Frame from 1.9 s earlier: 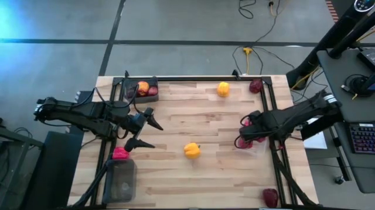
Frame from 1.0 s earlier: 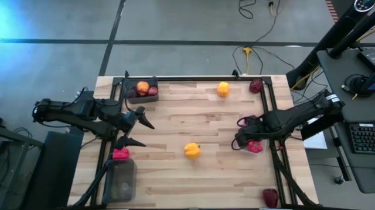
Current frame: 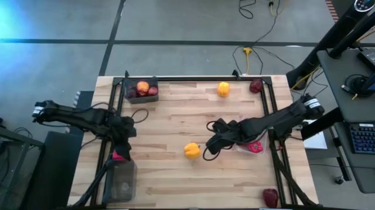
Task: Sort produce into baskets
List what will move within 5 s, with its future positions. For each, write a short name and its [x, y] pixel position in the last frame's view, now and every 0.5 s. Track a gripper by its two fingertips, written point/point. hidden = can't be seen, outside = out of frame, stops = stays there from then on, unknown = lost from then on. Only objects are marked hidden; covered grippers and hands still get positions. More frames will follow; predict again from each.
red bell pepper: [121, 153] [121, 153] [121, 154] [121, 154] [120, 152] [121, 149] [120, 150] [123, 148] [126, 146] [129, 144] [180, 136]
robot's left gripper: [126, 153]/[129, 161] [124, 148]/[126, 158] [127, 145]/[129, 156] [126, 142]/[127, 155] [123, 145]/[125, 156] [124, 135]/[127, 147] [120, 141]/[122, 154] [120, 142]/[120, 155] [121, 144]/[121, 156] [131, 137]/[131, 148] [178, 130]/[182, 139]

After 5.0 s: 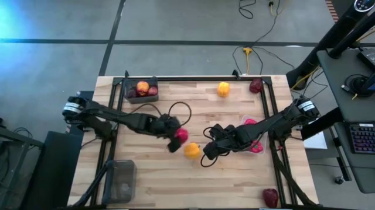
red bell pepper: [180, 136] [189, 130] [188, 133] [186, 134] [186, 133] [193, 125] [211, 123] [235, 128] [259, 134] [260, 135] [261, 136]
robot's left gripper: [178, 130]/[182, 139] [187, 125]/[194, 134] [183, 117]/[190, 128] [176, 120]/[179, 134] [175, 121]/[181, 133] [162, 120]/[167, 132] [152, 91]/[163, 104] [160, 94]/[170, 107] [161, 93]/[172, 106] [161, 88]/[173, 101] [171, 126]/[169, 143]
robot's right gripper: [207, 146]/[216, 138] [207, 151]/[216, 143] [199, 145]/[206, 133] [189, 138]/[190, 124] [185, 136]/[185, 124] [187, 132]/[187, 123] [224, 123]/[230, 114] [250, 130]/[259, 124] [256, 133]/[267, 127] [241, 128]/[253, 122] [215, 125]/[223, 115]

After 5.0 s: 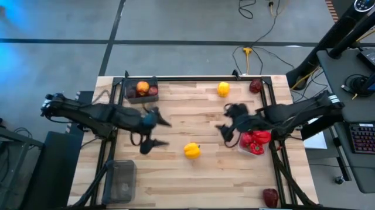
yellow bell pepper: [192, 151] [192, 151] [182, 155] [176, 156] [177, 155] [163, 159] [137, 170] [122, 174] stops
robot's left gripper: [171, 126]/[169, 143] [168, 150]/[164, 164] [170, 147]/[170, 161] [175, 147]/[180, 160] [182, 150]/[186, 163] [168, 147]/[170, 157] [131, 173]/[129, 181] [122, 168]/[122, 177] [123, 157]/[123, 168] [146, 140]/[147, 150] [147, 122]/[149, 132]
robot's right gripper: [215, 125]/[223, 115] [202, 143]/[209, 131] [188, 151]/[194, 139] [185, 155]/[191, 143] [190, 159]/[196, 147] [191, 150]/[197, 137] [189, 142]/[196, 129] [191, 141]/[197, 129] [191, 136]/[198, 123] [202, 113]/[211, 103] [214, 86]/[226, 83]

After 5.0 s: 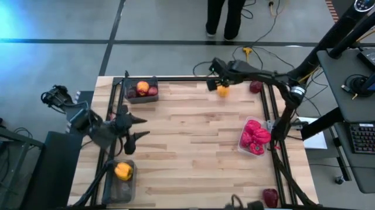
yellow bell pepper: [223, 89] [222, 93] [220, 98] [213, 109] [198, 124] [188, 138] [187, 136] [186, 135] [186, 135] [186, 135] [185, 139]
robot's left gripper: [147, 122]/[149, 132] [138, 106]/[141, 114] [137, 103]/[140, 111] [137, 108]/[139, 117] [143, 117]/[144, 126] [146, 127]/[146, 136] [152, 114]/[159, 125] [169, 126]/[180, 136] [181, 130]/[192, 140] [183, 129]/[194, 138] [185, 134]/[192, 140]
robot's right gripper: [214, 86]/[226, 83] [215, 88]/[227, 87] [213, 95]/[225, 94] [208, 106]/[219, 104] [184, 123]/[193, 118] [180, 138]/[188, 129] [184, 131]/[192, 120] [206, 111]/[216, 100] [211, 119]/[222, 108] [215, 126]/[226, 115] [215, 125]/[226, 114]

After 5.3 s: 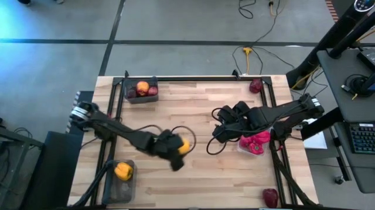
yellow bell pepper: [182, 145] [140, 169] hidden hidden [121, 191] stops
robot's left gripper: [182, 143]/[187, 154] [135, 168]/[139, 179] [114, 181]/[119, 193] [112, 177]/[119, 191] [119, 162]/[119, 176] [147, 124]/[149, 136] [157, 104]/[160, 114] [156, 101]/[160, 110] [153, 99]/[156, 108] [139, 105]/[143, 114] [138, 109]/[142, 117]
robot's right gripper: [216, 125]/[226, 113] [218, 121]/[229, 110] [220, 127]/[231, 117] [219, 110]/[232, 102] [221, 88]/[235, 84] [237, 79]/[251, 77] [248, 79]/[260, 82] [250, 81]/[260, 87] [248, 87]/[256, 93] [229, 88]/[233, 89] [218, 102]/[220, 101]

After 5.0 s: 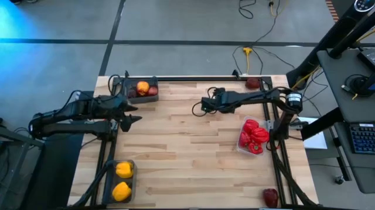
dark red apple: [253, 83] [254, 83] [254, 84] [254, 85] [255, 86] [257, 87] hidden hidden [190, 116] stops
robot's left gripper: [138, 109]/[142, 117] [145, 110]/[149, 117] [146, 110]/[150, 116] [149, 111]/[154, 117] [152, 111]/[156, 117] [154, 110]/[159, 115] [154, 103]/[158, 110] [155, 106]/[159, 113] [154, 107]/[161, 113] [167, 109]/[177, 116] [190, 115]/[199, 123]
robot's right gripper: [218, 102]/[220, 101] [228, 80]/[237, 84] [245, 70]/[249, 81] [250, 77]/[253, 87] [252, 81]/[255, 91] [253, 84]/[257, 92] [227, 83]/[237, 85] [196, 120]/[205, 113] [193, 125]/[203, 117] [199, 122]/[208, 112] [212, 125]/[220, 114]

